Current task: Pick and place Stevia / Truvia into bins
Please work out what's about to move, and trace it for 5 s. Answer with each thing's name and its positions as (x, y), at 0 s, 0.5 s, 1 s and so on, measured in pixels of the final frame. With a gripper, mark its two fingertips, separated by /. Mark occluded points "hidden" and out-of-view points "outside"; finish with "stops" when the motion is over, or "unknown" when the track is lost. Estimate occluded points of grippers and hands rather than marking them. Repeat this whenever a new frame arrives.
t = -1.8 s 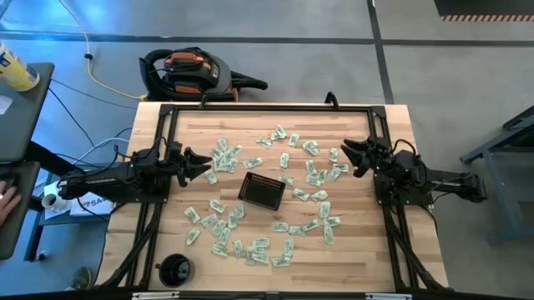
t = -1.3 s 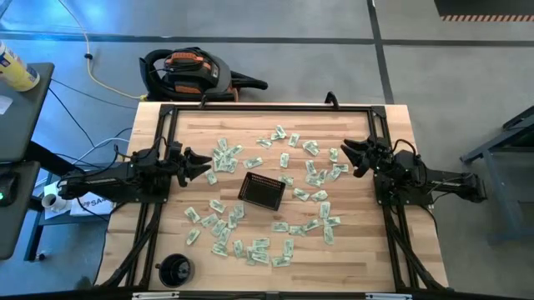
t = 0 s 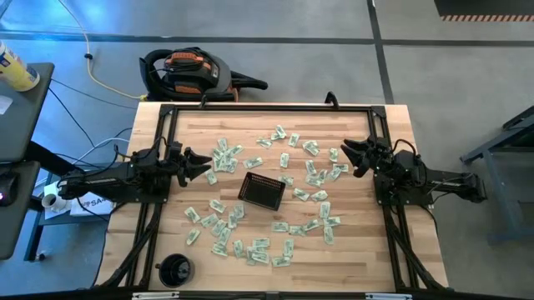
robot's left gripper: (212, 160)/(211, 168) (211, 159)/(210, 166) (204, 140)/(204, 142) (202, 138)/(201, 137) (204, 140)/(202, 138) (203, 140)/(202, 138) (203, 140)/(203, 138) (203, 140)/(203, 138) (203, 140)/(203, 138) (204, 142)/(204, 140) (206, 144)/(206, 143)
robot's right gripper: (340, 146)/(343, 141) (340, 146)/(343, 141) (340, 146)/(343, 141) (344, 140)/(344, 138) (354, 133)/(351, 132) (333, 144)/(336, 144) (334, 153)/(343, 153) (326, 157)/(342, 155) (327, 158)/(339, 156) (335, 154)/(336, 153) (308, 160)/(309, 160)

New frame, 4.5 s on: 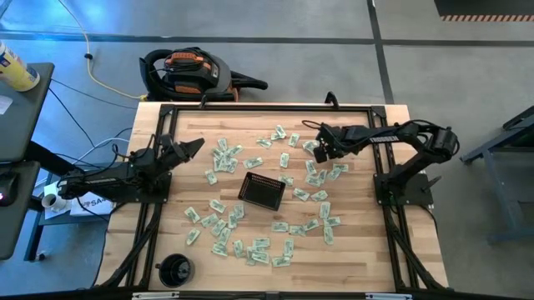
green sweetener packet: hidden hidden (281, 183) (274, 187) (268, 190) stops
robot's left gripper: (204, 142)/(204, 140) (206, 144)/(206, 143) (208, 147)/(209, 147) (211, 152)/(211, 152) (211, 152)/(212, 152) (211, 152)/(211, 152) (210, 150)/(210, 149) stops
robot's right gripper: (335, 154)/(336, 153) (308, 160)/(309, 160) (280, 190)/(280, 190) (266, 188)/(268, 186) (287, 180)/(294, 169) (325, 186)/(330, 177) (343, 174)/(353, 167) (345, 168)/(352, 158) (340, 169)/(345, 159) (331, 164)/(332, 163) (309, 158)/(309, 158)

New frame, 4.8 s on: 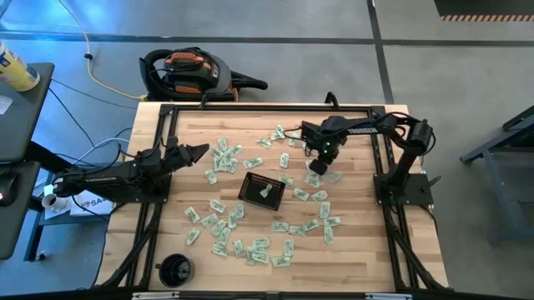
black plastic basket: (262, 191) (262, 191) (262, 191) (262, 191) (263, 190) (263, 189) (272, 186) (278, 183) (278, 183) (271, 195) (271, 195)
green sweetener packet: (266, 191) hidden hidden hidden hidden hidden hidden hidden (279, 185) (275, 195) (275, 195)
green sweetener packet: hidden hidden hidden hidden hidden hidden hidden hidden (282, 184) (277, 195) (277, 195)
robot's left gripper: (209, 148)/(209, 146) (209, 148)/(209, 146) (211, 152)/(211, 151) (211, 152)/(211, 150) (212, 155)/(212, 153) (213, 158)/(213, 158) (213, 157)/(212, 156) stops
robot's right gripper: (326, 163)/(326, 163) (281, 171)/(281, 171) (271, 187)/(271, 187) (272, 186)/(272, 186) (271, 188)/(274, 185) (269, 192)/(274, 186) (284, 182)/(290, 177) (284, 169)/(291, 162) (290, 165)/(296, 161) (298, 163)/(305, 157) (305, 152)/(313, 145)

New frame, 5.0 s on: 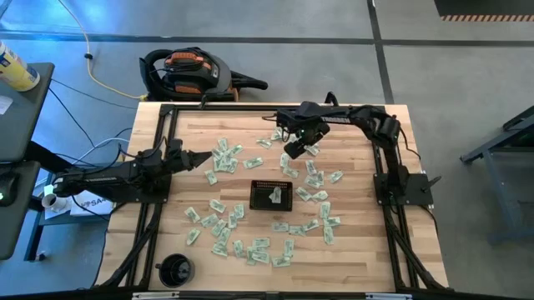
green sweetener packet: (312, 149) (312, 149) (314, 148) (316, 147) (320, 148) hidden hidden hidden (282, 190) stops
robot's left gripper: (212, 154)/(212, 153) (208, 144)/(208, 143) (204, 140)/(204, 138) (201, 134)/(201, 131) (201, 134)/(201, 131) (202, 136)/(202, 132) (203, 139)/(204, 136) (206, 146)/(206, 144) (205, 144)/(205, 142) stops
robot's right gripper: (305, 152)/(313, 145) (314, 153)/(320, 147) (317, 155)/(317, 155) (317, 150)/(322, 144) (319, 152)/(325, 143) (315, 157)/(316, 157) (284, 190)/(285, 189) (296, 182)/(302, 170) (292, 165)/(297, 153) (306, 136)/(312, 126) (318, 145)/(321, 134)

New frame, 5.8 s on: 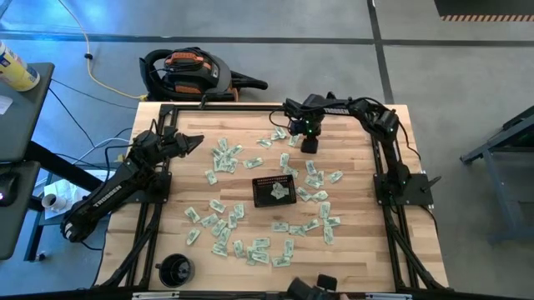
robot's right gripper: (312, 147)/(314, 140) (299, 151)/(299, 151) (276, 188)/(277, 185) (281, 189)/(284, 182) (319, 171)/(320, 162) (340, 179)/(338, 168) (340, 181)/(339, 169) (335, 180)/(335, 178) (297, 171)/(297, 171) (272, 192)/(273, 190) (272, 192)/(273, 188)

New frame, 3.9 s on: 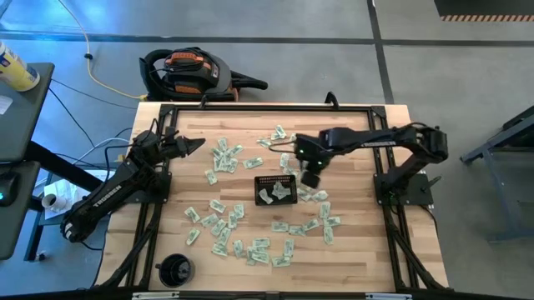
green sweetener packet: (320, 196) (320, 196) (320, 196) (320, 196) (320, 196) (320, 196) hidden hidden hidden hidden (276, 199)
robot's right gripper: (308, 172)/(308, 171) (272, 190)/(273, 189) (269, 195)/(271, 191) (307, 189)/(308, 184) (319, 198)/(320, 187) (318, 200)/(318, 189) (316, 195)/(316, 194) (279, 185)/(279, 184) (280, 193)/(283, 187) (316, 215)/(321, 207) (300, 192)/(308, 188)

